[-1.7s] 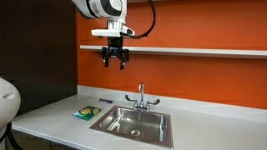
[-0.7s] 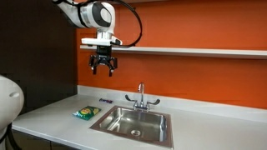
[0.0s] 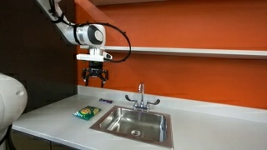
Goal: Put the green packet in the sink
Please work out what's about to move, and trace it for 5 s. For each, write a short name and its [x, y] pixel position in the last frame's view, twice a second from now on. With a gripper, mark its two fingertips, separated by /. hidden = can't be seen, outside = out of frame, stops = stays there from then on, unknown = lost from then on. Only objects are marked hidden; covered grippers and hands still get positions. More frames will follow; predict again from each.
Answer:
gripper: [102, 87]/[88, 86] [101, 96]/[87, 95] [96, 101]/[83, 101] [94, 104]/[81, 103] [91, 106]/[78, 105] [92, 109]/[80, 108] [94, 110]/[82, 109] [95, 111]/[83, 110] [95, 112]/[85, 111] [95, 112]/[88, 111] [94, 110]/[91, 110]

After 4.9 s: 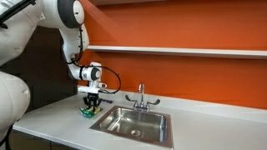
green chip packet: [91, 112] [92, 109] [95, 106] [104, 102] [113, 99] [124, 103] [131, 111] [131, 119] [130, 126] [129, 130] [130, 130]
gripper: [95, 111]/[90, 111] [94, 107]/[93, 107] [95, 104]/[95, 104] [101, 98]/[101, 98] [114, 97]/[113, 97] [125, 101]/[125, 101] [131, 109]/[131, 109] [131, 118]/[131, 118] [130, 125]/[129, 125] [129, 129]/[129, 129] [132, 129]/[127, 128]

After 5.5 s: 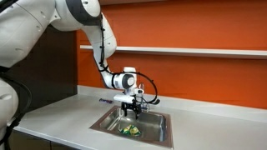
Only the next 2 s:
gripper: [137, 119]/[126, 117] [135, 113]/[124, 111] [128, 111]/[116, 109] [124, 112]/[111, 110] [119, 110]/[106, 109]

